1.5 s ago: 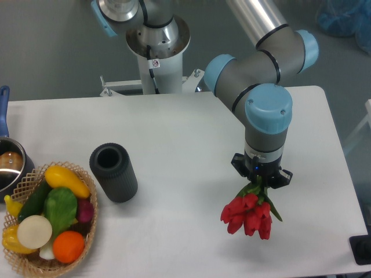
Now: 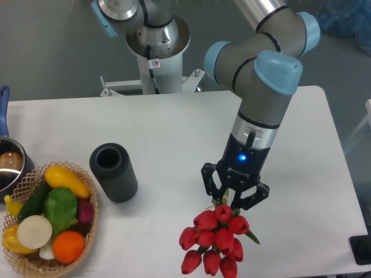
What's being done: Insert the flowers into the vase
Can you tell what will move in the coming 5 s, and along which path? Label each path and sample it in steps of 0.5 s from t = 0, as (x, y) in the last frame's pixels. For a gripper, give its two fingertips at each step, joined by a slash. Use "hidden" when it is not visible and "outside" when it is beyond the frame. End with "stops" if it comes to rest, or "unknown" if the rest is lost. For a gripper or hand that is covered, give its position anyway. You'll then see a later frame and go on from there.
red tulip bouquet: (216, 235) (178, 219) (140, 204) (129, 150) (118, 129) (113, 121) (109, 118) (106, 117) (102, 124) (98, 131) (94, 139)
gripper: (220, 217)/(220, 217) (195, 223)/(195, 223) (145, 204)/(145, 204) (135, 149)/(135, 149) (123, 140)/(123, 140) (119, 135)/(119, 135) (114, 130)/(114, 129) (112, 128)/(112, 128) (110, 131)/(109, 130) (104, 140)/(103, 139) (104, 146)/(103, 144)

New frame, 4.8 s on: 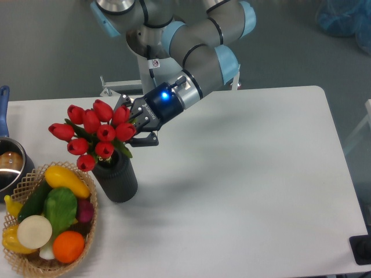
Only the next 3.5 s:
red tulip bouquet: (95, 136) (93, 144) (92, 150) (95, 149) (99, 146) (100, 148) (101, 148) (105, 147)
gripper: (106, 144)/(104, 143) (104, 152)/(102, 149) (107, 157)/(104, 152) (110, 164)/(104, 154) (118, 167)/(105, 146) (117, 165)/(104, 144) (133, 163)/(112, 135) (193, 146)/(165, 126)

